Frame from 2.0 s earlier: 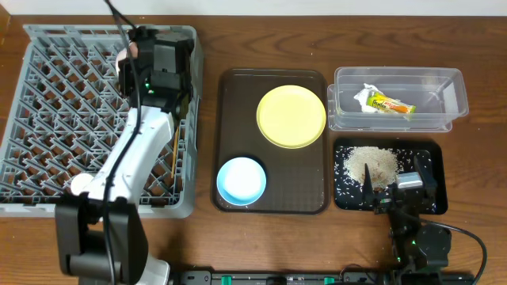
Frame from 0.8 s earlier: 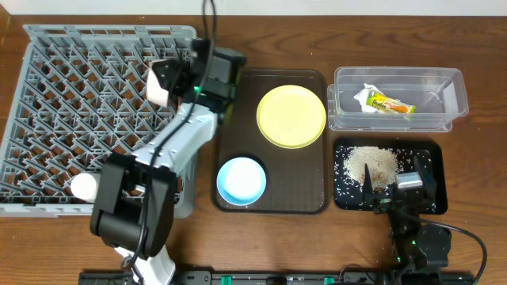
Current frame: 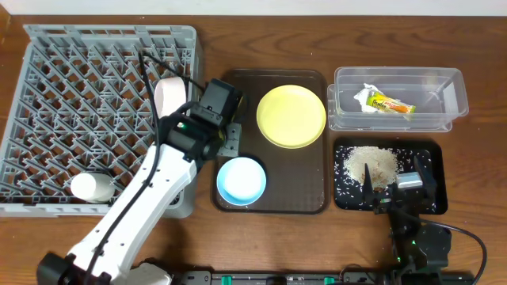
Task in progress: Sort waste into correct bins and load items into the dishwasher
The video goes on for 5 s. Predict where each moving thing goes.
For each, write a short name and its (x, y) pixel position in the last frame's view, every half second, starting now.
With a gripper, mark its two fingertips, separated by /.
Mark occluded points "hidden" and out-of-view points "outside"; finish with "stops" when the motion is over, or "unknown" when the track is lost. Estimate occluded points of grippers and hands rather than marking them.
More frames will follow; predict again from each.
light blue bowl: (241, 181) (241, 181) (202, 154) (163, 126) (124, 99) (129, 112) (135, 125) (135, 131) (138, 132) (140, 132) (143, 131)
left gripper: (209, 119)/(239, 127) (226, 176)/(233, 180) (186, 144)/(192, 148) (145, 111)/(152, 116) (105, 79)/(111, 84) (111, 101)/(117, 105) (118, 123)/(123, 126) (117, 128)/(123, 132) (120, 129)/(125, 133) (122, 129)/(128, 133) (124, 128)/(130, 132)

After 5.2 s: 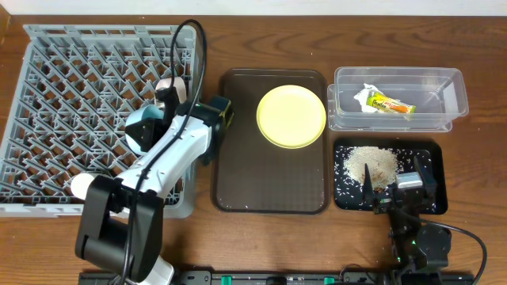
light blue bowl: (144, 130) (140, 132) (142, 135) (158, 142) (167, 146) stops
yellow plate: (291, 116) (291, 116) (291, 116) (291, 116) (291, 116) (291, 116) (289, 118) (262, 114) (151, 90) (113, 98) (125, 113)
left gripper: (125, 128)/(131, 132) (123, 125)/(129, 130) (125, 129)/(131, 134) (179, 141)/(185, 148) (229, 133)/(235, 142) (263, 115)/(263, 122) (265, 123)/(261, 125) (234, 123)/(229, 124) (138, 119)/(132, 121) (110, 121)/(105, 123) (131, 123)/(125, 125)

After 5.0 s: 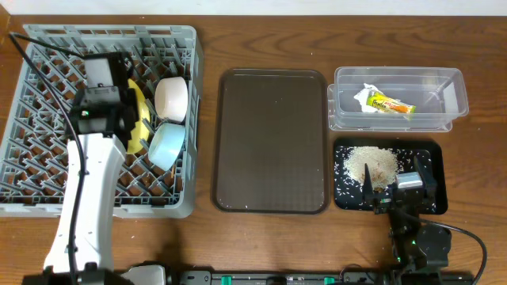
left gripper: (132, 123)/(127, 125) (147, 121)/(158, 120) (152, 128)/(182, 125) (141, 128)/(192, 124) (132, 134)/(192, 133) (146, 156)/(192, 156) (151, 161)/(194, 162) stops

